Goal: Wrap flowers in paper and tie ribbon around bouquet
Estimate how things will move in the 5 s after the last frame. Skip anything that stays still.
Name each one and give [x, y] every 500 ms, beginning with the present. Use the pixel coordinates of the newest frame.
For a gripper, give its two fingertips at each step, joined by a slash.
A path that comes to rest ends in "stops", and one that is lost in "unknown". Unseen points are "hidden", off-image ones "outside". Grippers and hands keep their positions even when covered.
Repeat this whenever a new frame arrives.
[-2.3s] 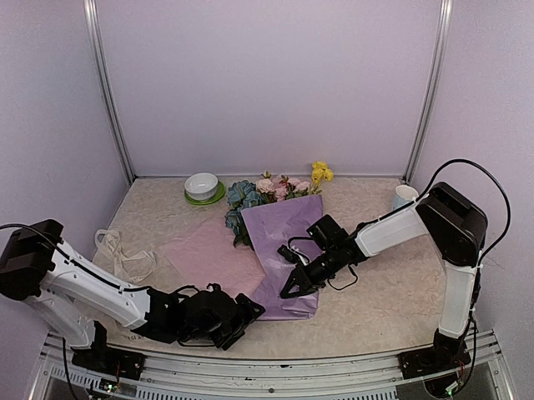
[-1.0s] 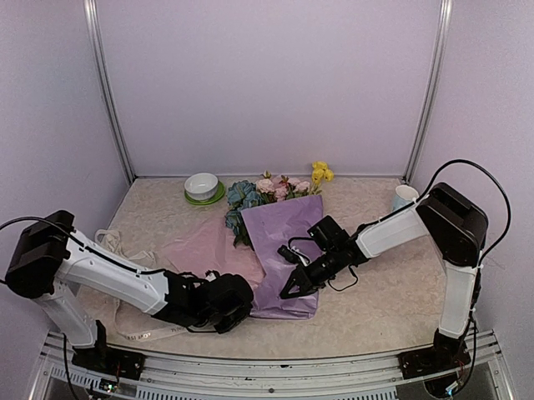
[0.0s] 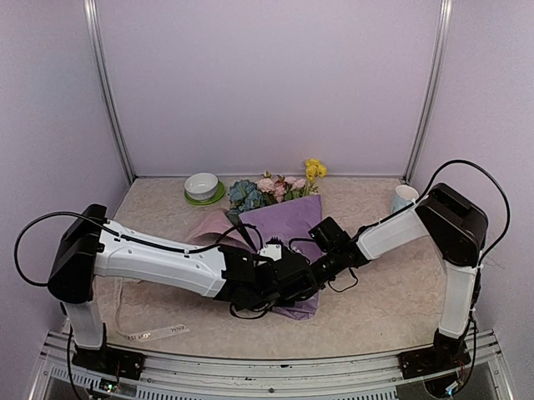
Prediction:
purple and pink wrapping paper: [265, 252] [260, 253] [258, 255] [256, 258] [253, 261] [253, 263] [253, 264] [263, 258] [274, 253] [266, 257] [256, 261]
robot's left gripper: [280, 289]/[280, 289] [248, 317]/[248, 317] [248, 320]/[248, 320] [243, 321]/[261, 314] [241, 327]/[259, 318] [240, 332]/[263, 320] [241, 329]/[245, 326] [268, 306]/[268, 306] [287, 293]/[287, 293] [246, 320]/[251, 319] [260, 313]/[273, 312]

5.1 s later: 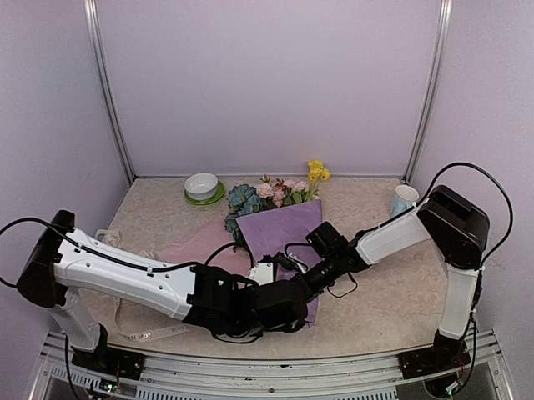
purple and pink wrapping paper: [255, 262] [254, 263] [253, 264] [253, 264] [253, 265] [253, 265] [253, 266] [258, 262] [269, 254] [274, 247] [272, 251]
robot's left gripper: [274, 310]/[286, 310] [275, 324]/[282, 326] [249, 340]/[255, 340] [204, 344]/[215, 342] [222, 343]/[244, 332] [236, 340]/[248, 328] [233, 333]/[237, 328] [237, 322]/[237, 322] [269, 293]/[269, 293] [298, 293]/[298, 293] [290, 297]/[290, 297]
robot's right gripper: [280, 306]/[282, 305] [280, 307]/[283, 306] [280, 307]/[282, 306] [280, 307]/[282, 306] [280, 307]/[282, 306] [280, 307]/[282, 307] [280, 307]/[282, 307] [280, 308]/[282, 307] [280, 308]/[282, 307] [281, 309]/[283, 308] [291, 312]/[293, 313]

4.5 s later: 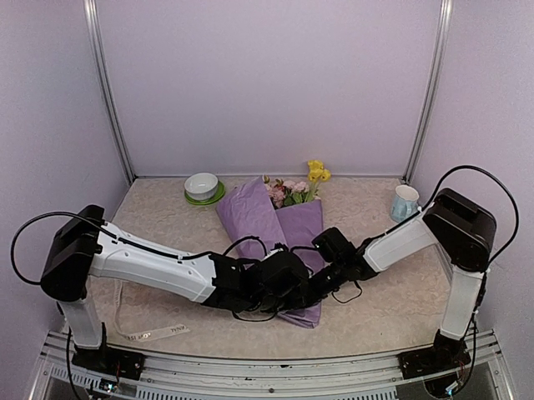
purple and pink wrapping paper: [275, 247] [272, 252] [274, 252] [277, 251] [280, 252] [282, 253] [282, 252] [282, 252] [283, 253] [285, 255] [288, 255]
bunch of artificial flowers: [279, 208] [282, 209] [283, 209] [284, 209] [285, 210] [285, 210] [285, 210] [285, 210] [286, 210] [287, 211] [291, 210]
robot's left gripper: [300, 293]/[300, 293] [290, 297]/[290, 297] [291, 301]/[291, 301] [313, 296]/[313, 296] [321, 314]/[321, 314] [319, 317]/[319, 317] [319, 317]/[319, 317] [318, 318]/[318, 318] [332, 294]/[347, 302] [334, 301]/[343, 309] [306, 312]/[313, 319]
robot's right gripper: [283, 309]/[285, 309] [292, 310]/[294, 310] [326, 266]/[337, 268] [318, 284]/[320, 284] [314, 287]/[316, 288] [328, 235]/[336, 237] [290, 239]/[299, 241] [292, 246]/[292, 246] [296, 249]/[297, 249] [298, 250]/[298, 250] [303, 246]/[303, 246]

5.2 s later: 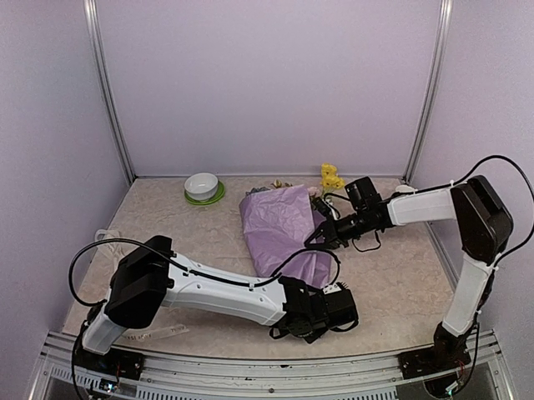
robot's left gripper: [305, 314]/[312, 322] [312, 312]/[327, 331] [308, 283]/[316, 289] [308, 318]/[316, 328] [302, 318]/[309, 328] [305, 319]/[311, 330] [305, 319]/[312, 330] [316, 296]/[330, 317] [296, 314]/[299, 318] [301, 326]/[306, 333] [302, 301]/[307, 307]
robot's right gripper: [307, 244]/[307, 244] [315, 258]/[315, 258] [315, 258]/[315, 258] [316, 258]/[317, 258] [329, 257]/[345, 259] [320, 277]/[332, 285] [318, 285]/[319, 286] stops

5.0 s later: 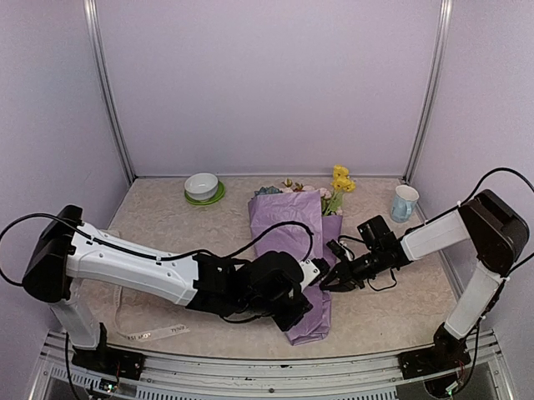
cream printed ribbon: [127, 277] [127, 277] [127, 277] [128, 276] [129, 276] [153, 267] [180, 258] [166, 260] [160, 265] stops
robot's left gripper: [305, 303]/[310, 309] [297, 336]/[299, 340] [217, 260]/[248, 265] [131, 270]/[159, 259] [163, 260]/[163, 260] [211, 147]/[211, 147] [136, 145]/[136, 145] [91, 181]/[92, 181] [90, 219]/[122, 209] [148, 233]/[182, 236] [199, 246]/[228, 255]

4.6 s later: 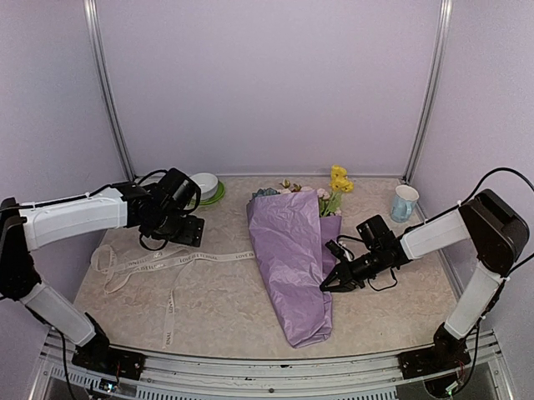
purple and pink wrapping paper: [294, 258] [294, 258] [294, 258] [293, 256] [290, 251] [286, 244] [282, 238] [279, 233] [276, 230] [276, 232] [277, 235]
cream printed ribbon: [159, 269] [159, 269] [159, 271] [163, 277] [184, 286] [203, 296] [211, 305] [217, 309] [226, 307] [232, 307] [238, 308]
robot's left gripper: [173, 233]/[201, 237] [205, 247]/[232, 260] [200, 250]/[223, 265] [222, 268]/[222, 268] [269, 266]/[269, 266] [350, 332]/[350, 332] [370, 345]/[370, 345] [374, 315]/[374, 315] [364, 285]/[364, 286] [354, 247]/[355, 253] [355, 245]/[364, 289]
robot's right gripper: [322, 288]/[322, 288] [322, 288]/[322, 288] [322, 289]/[322, 289] [321, 288]/[321, 288] [316, 275]/[316, 275] [306, 267]/[306, 268] [302, 269]/[302, 269] [296, 253]/[296, 253] [291, 247]/[291, 247] [294, 252]/[294, 252] [296, 256]/[296, 257]

